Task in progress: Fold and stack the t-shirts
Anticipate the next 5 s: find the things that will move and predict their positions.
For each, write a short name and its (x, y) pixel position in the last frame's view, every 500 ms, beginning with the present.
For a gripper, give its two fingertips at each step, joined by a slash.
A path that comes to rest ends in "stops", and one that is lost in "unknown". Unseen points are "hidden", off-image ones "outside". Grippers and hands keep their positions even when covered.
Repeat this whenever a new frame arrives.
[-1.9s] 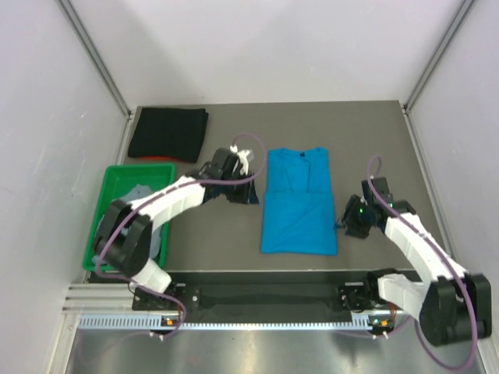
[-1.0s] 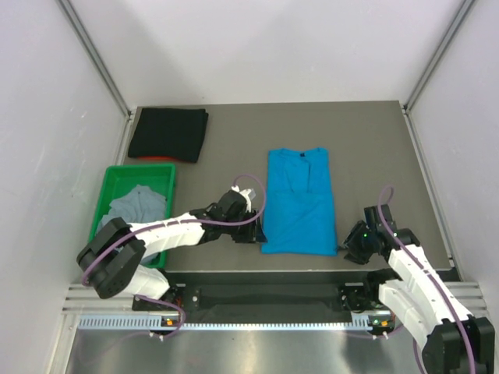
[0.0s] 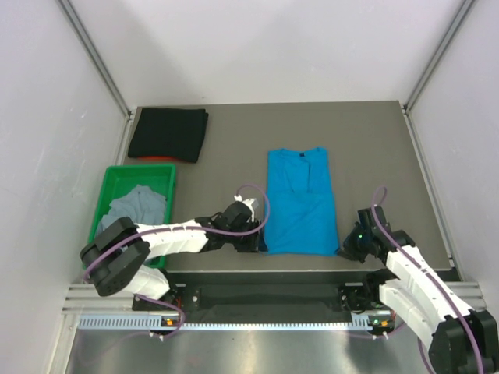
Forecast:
blue t-shirt: (299, 203) (299, 203) (302, 198) (301, 185) (299, 172) (298, 166) (296, 165) (296, 164) (296, 164) (296, 166) (295, 169)
robot's left gripper: (260, 251)/(268, 251) (268, 255)/(268, 255) (273, 241)/(273, 241) (275, 192)/(275, 192) (274, 146)/(274, 146) (268, 143)/(268, 143) (272, 140)/(276, 139) (262, 137)/(271, 137) (258, 165)/(270, 166) (266, 174)/(266, 174) (262, 180)/(262, 180)
robot's right gripper: (338, 252)/(338, 252) (338, 252)/(338, 252) (344, 240)/(344, 240) (341, 199)/(341, 199) (333, 149)/(333, 149) (323, 150)/(323, 150) (329, 145)/(329, 145) (331, 146)/(341, 152) (322, 164)/(334, 168) (316, 183)/(323, 185) (324, 188)/(324, 188)

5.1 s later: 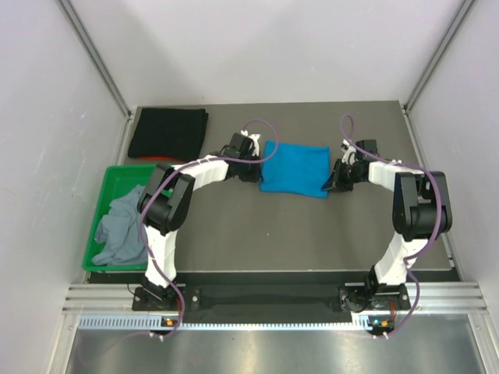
robot's left gripper: (262, 181)/(262, 181) (256, 170)/(259, 170) (276, 155)/(278, 155) (270, 149)/(273, 149) (268, 148)/(270, 148) (268, 148)/(270, 148) (266, 146)/(269, 146) (271, 133)/(273, 133) (268, 171)/(269, 170) (259, 160)/(267, 159) (262, 166)/(271, 164)
robot's right gripper: (324, 190)/(324, 190) (328, 185)/(339, 190) (322, 155)/(324, 155) (316, 157)/(318, 159) (316, 151)/(318, 155) (320, 152)/(320, 152) (325, 147)/(326, 150) (316, 150)/(316, 150) (305, 177)/(305, 177) (310, 184)/(310, 184) (315, 172)/(317, 173)

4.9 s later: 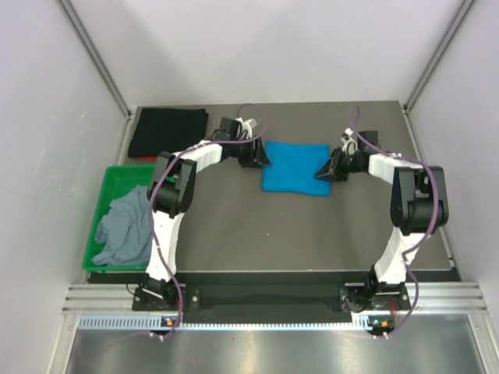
blue t-shirt: (296, 168) (296, 169) (294, 168) (280, 162) (258, 155) (214, 140) (195, 134) (182, 132) (175, 133) (170, 133) (167, 133)
robot's left gripper: (262, 167)/(271, 165) (268, 161)/(276, 159) (275, 161)/(275, 161) (262, 157)/(262, 157) (236, 142)/(236, 142) (200, 121)/(200, 121) (186, 113)/(186, 113) (166, 109)/(166, 109) (149, 115)/(149, 115) (132, 111)/(146, 117) (178, 116)/(197, 118)
robot's right gripper: (315, 176)/(316, 177) (313, 166)/(315, 167) (313, 161)/(315, 162) (313, 168)/(315, 169) (313, 167)/(315, 168) (312, 163)/(314, 164) (311, 157)/(313, 158) (311, 159)/(312, 160) (312, 159)/(314, 160) (313, 160)/(315, 161) (315, 153)/(321, 155)

